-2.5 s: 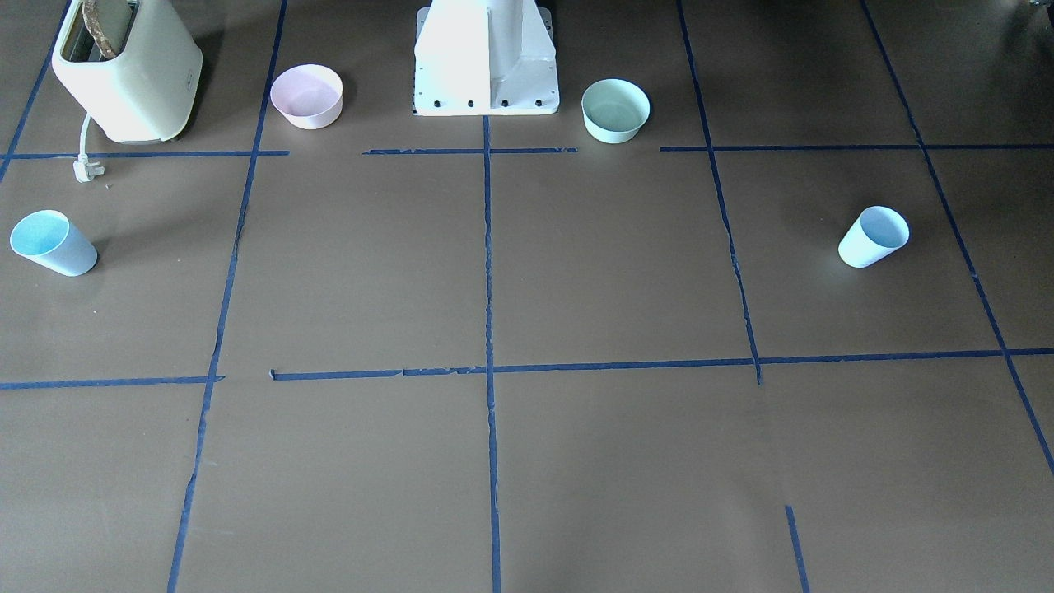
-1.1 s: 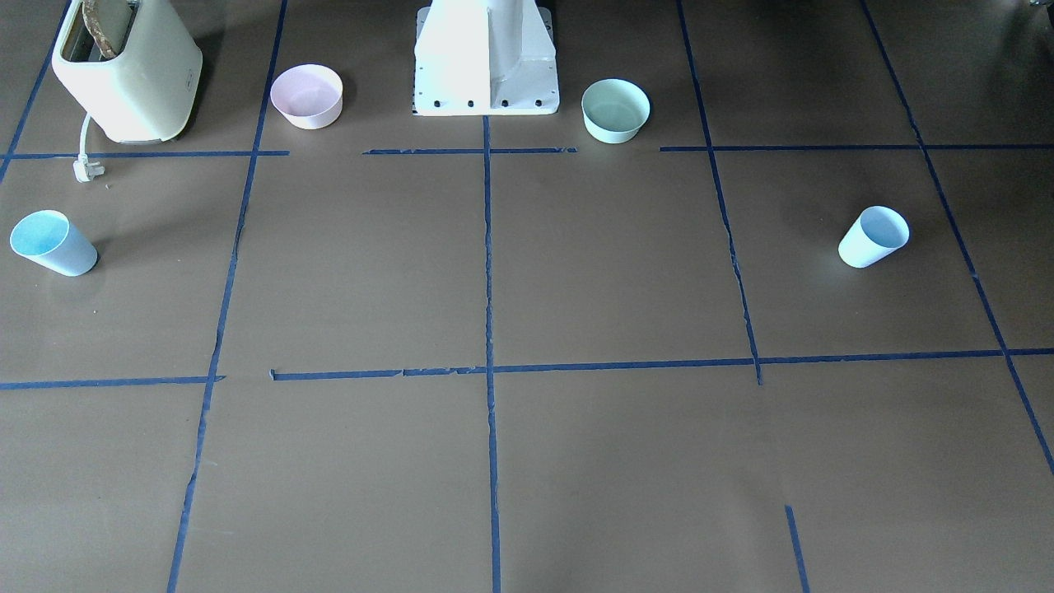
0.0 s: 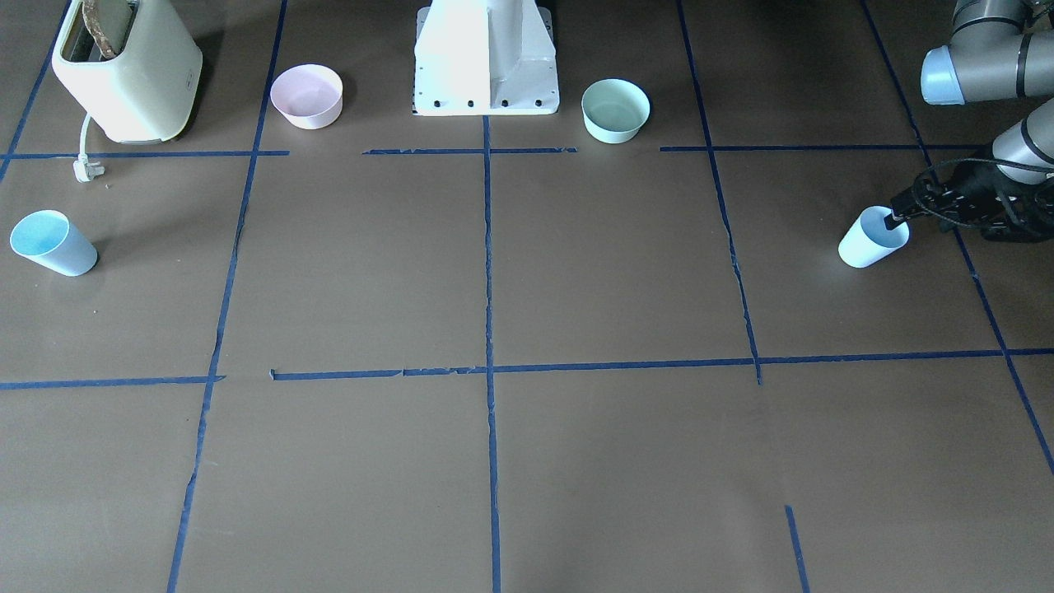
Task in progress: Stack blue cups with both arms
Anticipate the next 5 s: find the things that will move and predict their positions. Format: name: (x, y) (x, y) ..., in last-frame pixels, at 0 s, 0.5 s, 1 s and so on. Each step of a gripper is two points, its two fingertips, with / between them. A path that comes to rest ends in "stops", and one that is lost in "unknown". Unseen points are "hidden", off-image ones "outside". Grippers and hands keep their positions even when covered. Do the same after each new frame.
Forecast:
pale blue cup: (873, 237) (873, 236) (788, 238) (647, 241) (545, 244) (518, 244) (490, 244) stops
robot's left gripper: (939, 229)/(889, 227) (918, 229)/(873, 227) (882, 237)/(876, 237) (729, 262)/(727, 262) (537, 247)/(535, 247) (511, 246)/(509, 246) (507, 245)/(505, 245) (514, 248)/(496, 248) (571, 258)/(511, 256) (581, 257)/(519, 255) (587, 257)/(525, 254)
robot's right gripper: outside outside outside outside outside outside outside outside outside (34, 239)/outside (44, 244)/(4, 253)

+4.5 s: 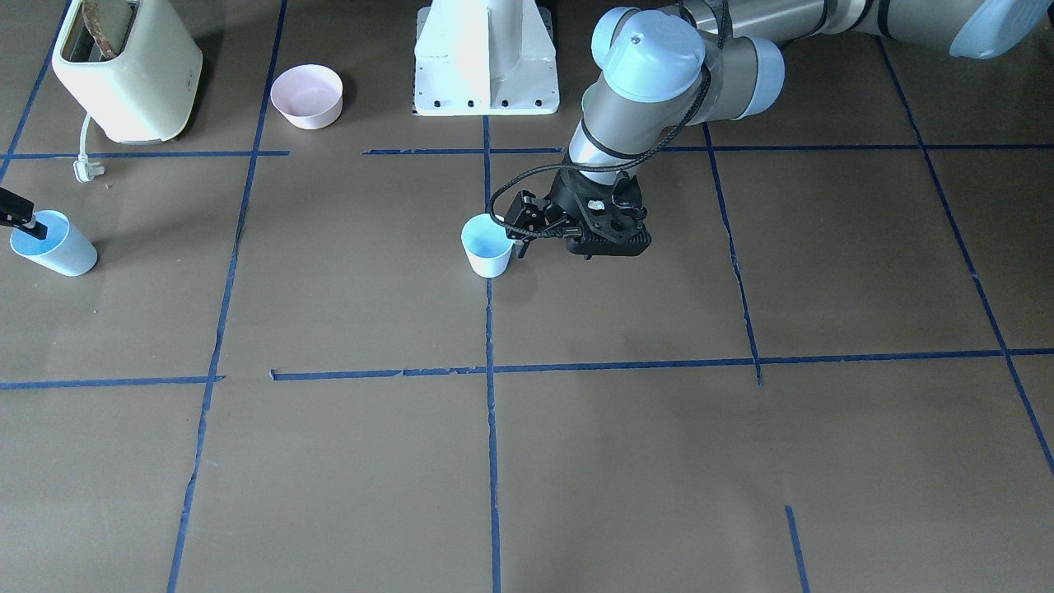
blue cup: (54, 242) (73, 243) (92, 243) (202, 238) (413, 225) (476, 219) (484, 218) (483, 219) (485, 228) (487, 237) (487, 239)
robot's left gripper: (581, 257)/(519, 255) (587, 257)/(525, 254) (627, 252)/(566, 249) (714, 250)/(653, 244) (726, 250)/(666, 244) (726, 252)/(666, 246) (726, 252)/(666, 246) (725, 252)/(666, 246) (727, 251)/(667, 245) (821, 268)/(760, 256) (1015, 284)/(945, 266)
robot's right gripper: (34, 239)/outside (44, 243)/(3, 253) (45, 254)/(42, 254) (164, 256)/(162, 257) (403, 237)/(401, 237) (462, 226)/(460, 226) (465, 225)/(463, 225) (460, 226)/(458, 226) (469, 227)/(440, 228) (333, 225)/(271, 226) (41, 278)/outside

